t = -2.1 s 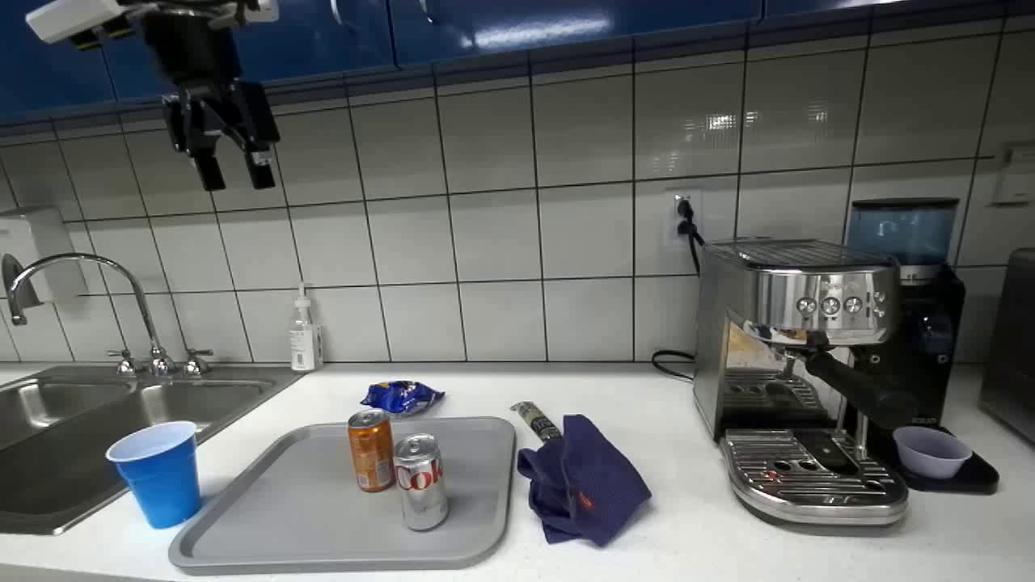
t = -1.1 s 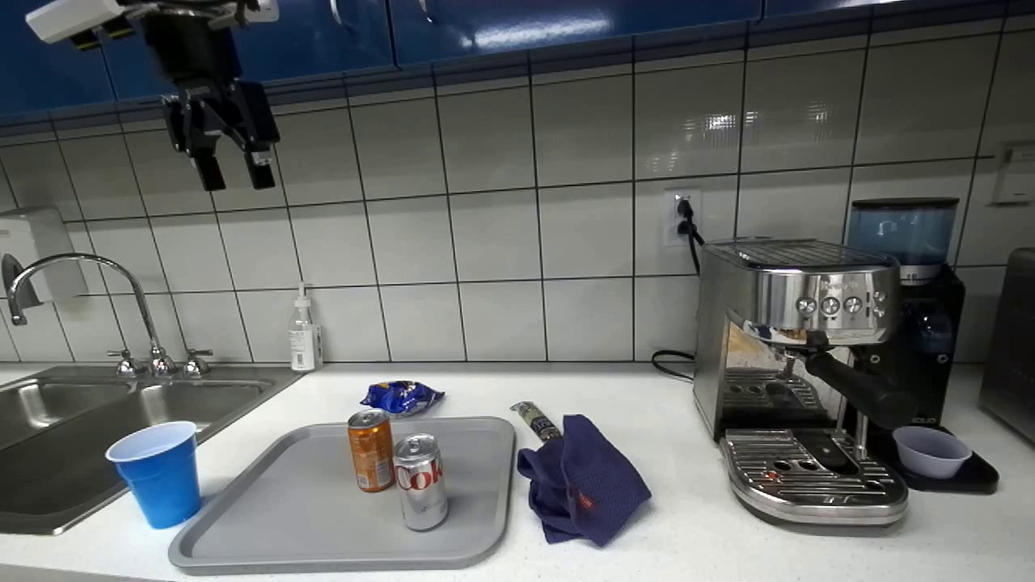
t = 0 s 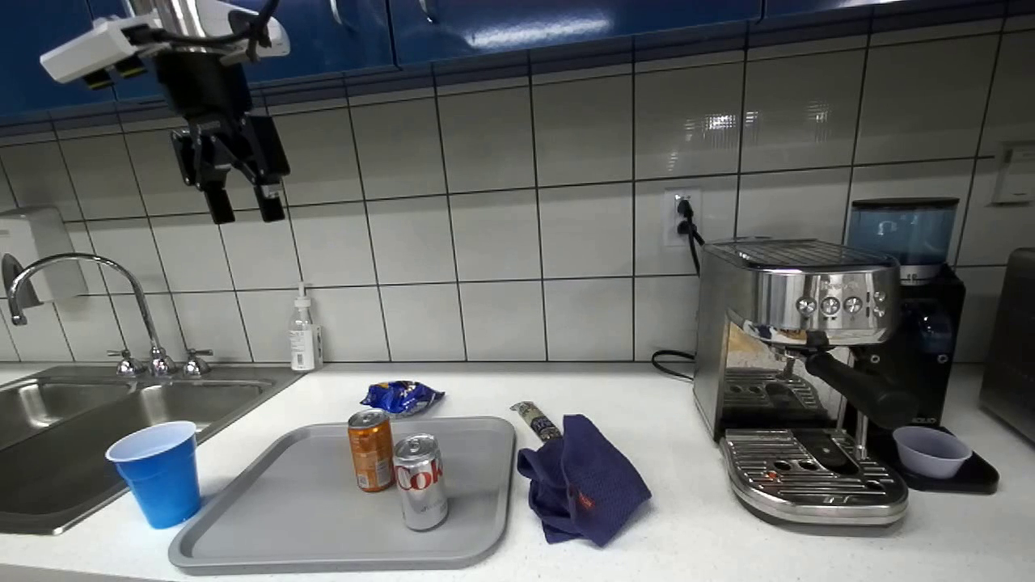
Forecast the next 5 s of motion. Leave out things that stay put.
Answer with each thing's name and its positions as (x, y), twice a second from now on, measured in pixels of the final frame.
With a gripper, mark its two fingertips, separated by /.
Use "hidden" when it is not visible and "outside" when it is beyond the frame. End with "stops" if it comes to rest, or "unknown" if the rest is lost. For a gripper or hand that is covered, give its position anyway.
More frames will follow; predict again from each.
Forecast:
gripper: (278, 219)/(228, 223) (282, 264)/(232, 265) (294, 293)/(253, 288) (325, 333)/(297, 324) (339, 367)/(316, 357) (351, 382)/(330, 371) (354, 399)/(335, 388) (361, 409)/(342, 398) (360, 410)/(341, 399) (353, 424)/(334, 413) (361, 440)/(342, 428)

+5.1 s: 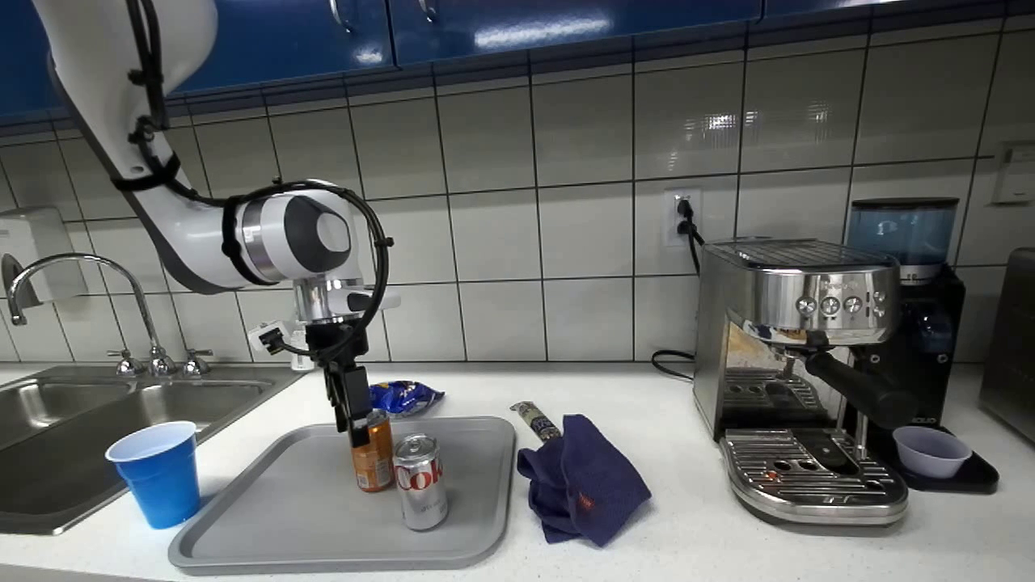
orange soda can: (372, 451) (372, 451) (372, 451) (372, 450) (367, 445) (354, 432) (335, 421) (301, 413) (266, 404) (239, 397) (226, 400)
gripper: (364, 445)/(345, 432) (373, 448)/(354, 435) (381, 441)/(364, 429) (380, 445)/(367, 435) (380, 442)/(367, 433) (370, 429)/(357, 420) (346, 415)/(332, 407) (310, 406)/(296, 398) (274, 400)/(261, 391) (243, 390)/(232, 381) (232, 394)/(224, 385)

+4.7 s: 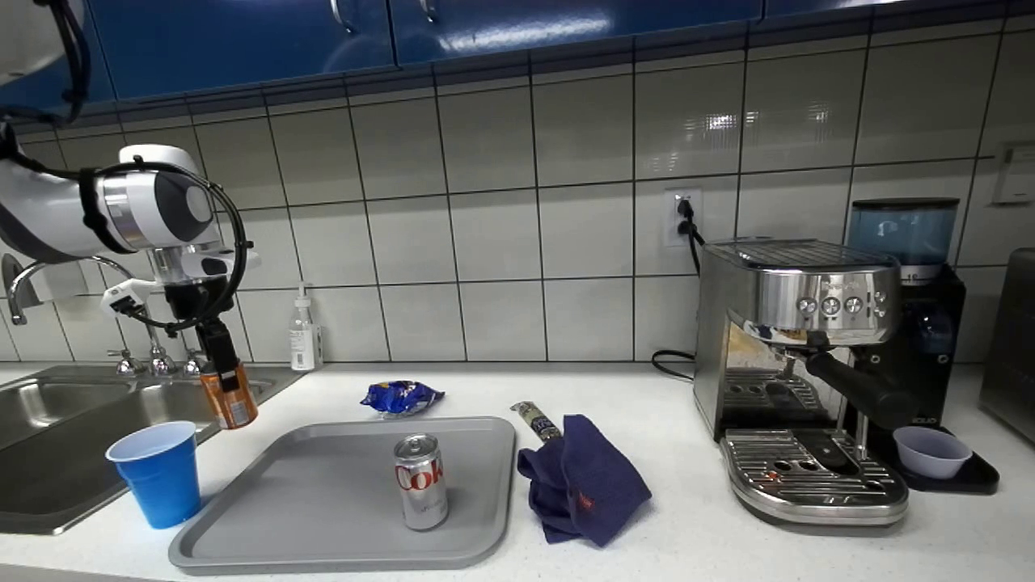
orange soda can: (230, 394) (224, 405) (223, 413) (223, 421) stops
gripper: (235, 391)/(225, 381) (229, 401)/(221, 392) (226, 412)/(218, 405) (227, 421)/(219, 415) (228, 420)/(219, 413) (229, 418)/(219, 410) (242, 407)/(232, 399) (262, 399)/(253, 391) (279, 399)/(272, 390) (303, 407)/(297, 396) (319, 418)/(315, 406)

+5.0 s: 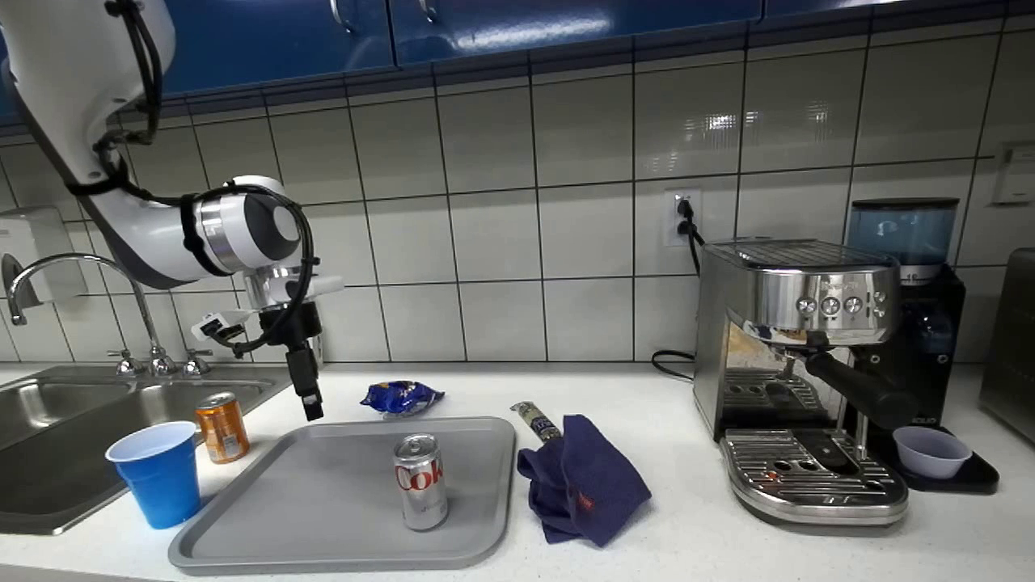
gripper: (319, 418)/(315, 406) (336, 418)/(331, 407) (365, 417)/(359, 404) (396, 424)/(389, 407) (414, 430)/(404, 412) (411, 443)/(400, 423) (412, 455)/(401, 434) (414, 471)/(403, 448) (419, 476)/(408, 453) (421, 478)/(411, 455) (422, 477)/(414, 460)

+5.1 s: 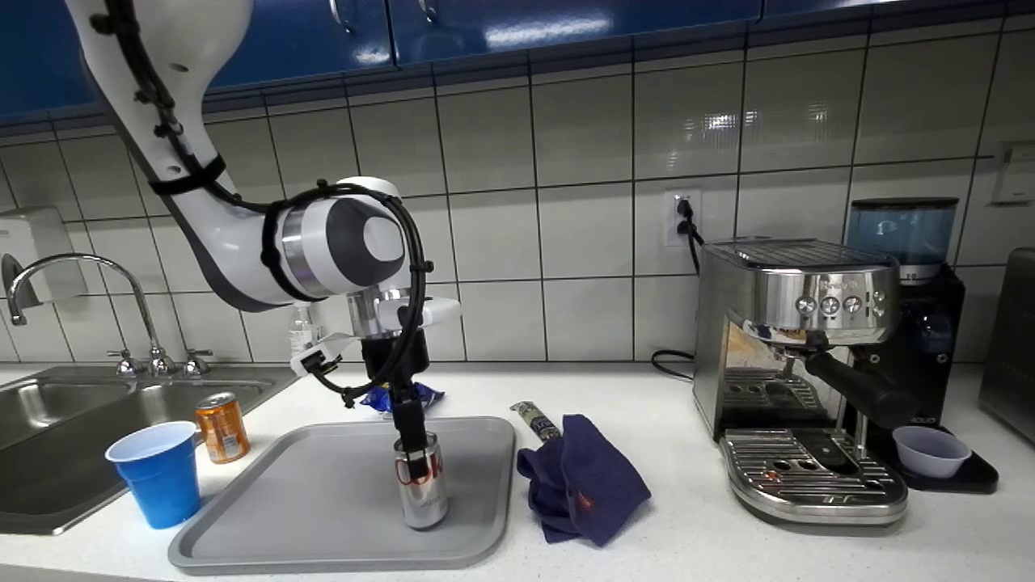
silver Diet Coke can: (420, 480) (424, 474) (431, 457) (444, 439) (456, 428) stops
gripper: (422, 477)/(414, 460) (424, 473)/(416, 456) (432, 453)/(424, 437) (445, 436)/(438, 421) (457, 418)/(451, 404) (463, 400)/(456, 388) (461, 405)/(454, 393) (457, 411)/(448, 396) (460, 413)/(451, 397) (461, 417)/(455, 405) (461, 416)/(455, 405)

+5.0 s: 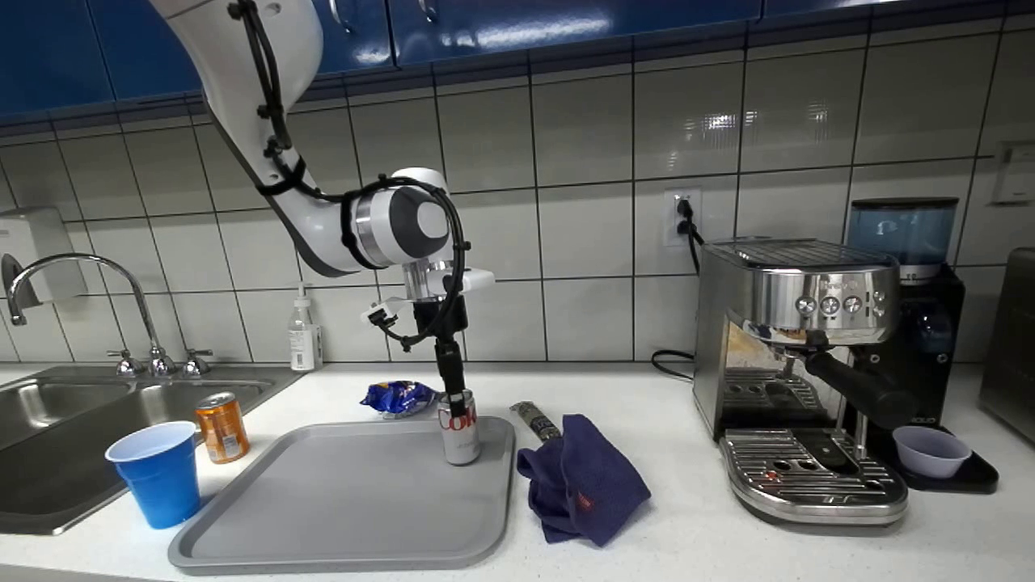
silver Diet Coke can: (459, 427) (459, 412) (458, 398) (458, 383) (461, 380) (464, 382) (468, 385) stops
gripper: (461, 416)/(455, 405) (462, 404)/(456, 393) (460, 389)/(454, 378) (460, 375)/(454, 364) (464, 370)/(457, 361) (466, 372)/(460, 363) (471, 376)/(464, 368) (472, 379)/(466, 371) (473, 372)/(464, 361) (470, 370)/(460, 360) (465, 364)/(455, 353)

